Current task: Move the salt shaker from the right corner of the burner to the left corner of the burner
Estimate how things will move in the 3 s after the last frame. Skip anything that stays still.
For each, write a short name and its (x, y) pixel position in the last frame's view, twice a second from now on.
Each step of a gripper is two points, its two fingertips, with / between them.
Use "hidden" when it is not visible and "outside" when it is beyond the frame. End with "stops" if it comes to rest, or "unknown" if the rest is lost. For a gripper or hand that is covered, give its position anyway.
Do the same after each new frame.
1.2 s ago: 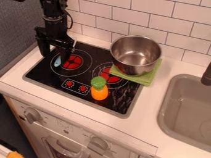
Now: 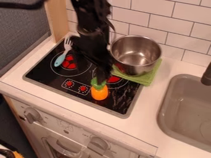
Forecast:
orange shaker with green top: (99, 89) (92, 83) (84, 77) (72, 71) (37, 64) (33, 62) (35, 64)
black robot gripper: (81, 73)/(101, 82) (77, 70)/(95, 78) (73, 67)/(88, 74) (63, 64)/(76, 69) (28, 58)/(41, 63) (23, 57)/(36, 62) (24, 59)/(37, 64)

